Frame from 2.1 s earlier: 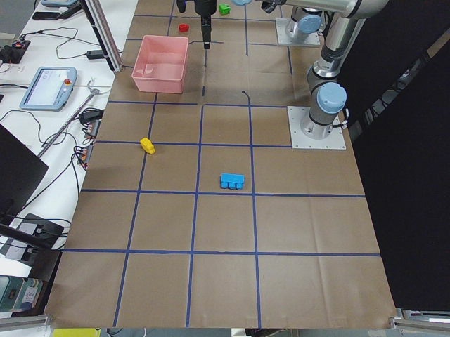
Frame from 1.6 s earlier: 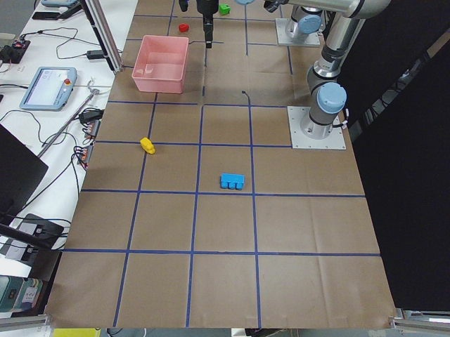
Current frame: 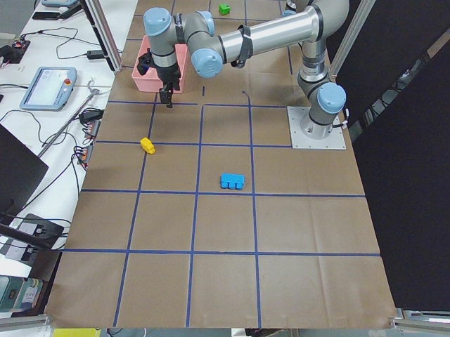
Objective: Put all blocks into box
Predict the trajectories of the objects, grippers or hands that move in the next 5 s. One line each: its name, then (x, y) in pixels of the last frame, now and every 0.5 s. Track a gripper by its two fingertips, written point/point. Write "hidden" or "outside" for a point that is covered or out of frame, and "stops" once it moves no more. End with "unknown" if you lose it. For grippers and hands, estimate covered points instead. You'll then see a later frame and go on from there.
yellow block: (147, 145) (147, 145) (147, 145) (147, 145) (147, 140) (146, 134) (150, 121) (158, 97) (167, 74) hidden hidden
green block: (224, 9) (224, 9) (224, 9) (224, 9) (224, 9) (224, 9) (224, 9) hidden hidden hidden (173, 8)
robot's left gripper: (171, 106)/(178, 90) (149, 122)/(161, 107) (141, 137)/(154, 123) (139, 147)/(152, 134) (143, 149)/(154, 139) (144, 144)/(149, 139) (145, 116)/(149, 111) (152, 69)/(152, 63) (163, 62)/(163, 52) (168, 70)/(167, 56) (183, 102)/(182, 88)
robot's right gripper: outside outside (227, 1)/outside (228, 8)/(223, 2) (229, 10)/(225, 5) (230, 11)/(226, 6) (229, 9)/(225, 5) outside outside outside (177, 10)/(179, 4)

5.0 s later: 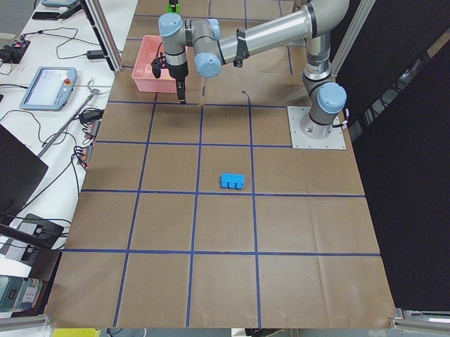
blue block: (232, 181) (232, 181) (232, 181) (232, 181) (232, 181) (232, 179) (231, 176) (228, 171) (203, 136) (192, 115) (180, 94)
green block: (173, 8) (171, 31) (170, 53) (169, 70) stops
robot's left gripper: (183, 103)/(183, 90) (200, 127)/(203, 112) (214, 154)/(220, 138) (221, 178)/(228, 160) (227, 187)/(233, 170) (229, 187)/(233, 174) (230, 185)/(234, 173) (222, 176)/(226, 165) (197, 141)/(202, 130) (173, 100)/(176, 90) (161, 70)/(166, 62)
robot's right gripper: (176, 12)/(178, 5) (170, 43)/(172, 37) (171, 50)/(174, 43) (168, 33)/(171, 25) (171, 12)/(171, 5) (178, 10)/(174, 3) (185, 24)/(181, 17) (188, 30)/(184, 23) (188, 31)/(186, 27) (186, 28)/(185, 25) (179, 13)/(177, 10)

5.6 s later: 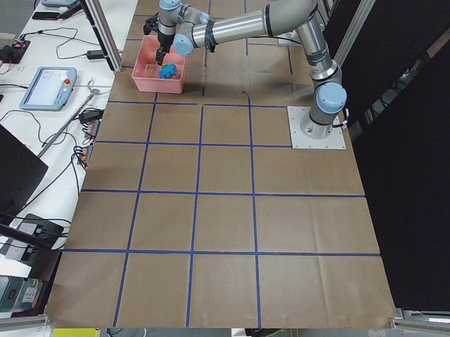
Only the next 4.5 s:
red block: hidden hidden hidden (166, 44) (166, 48) (167, 56) (168, 60) stops
robot's left gripper: (161, 65)/(167, 54) (165, 58)/(172, 47) (184, 51)/(190, 38) (197, 47)/(202, 35) (199, 47)/(203, 35) (201, 48)/(204, 35) (202, 52)/(204, 39) stops
robot's right gripper: outside outside (176, 18)/(177, 15) (170, 43)/(172, 40) (168, 47)/(172, 39) (171, 45)/(173, 36) (172, 37)/(170, 27) (180, 11)/(178, 2) outside outside

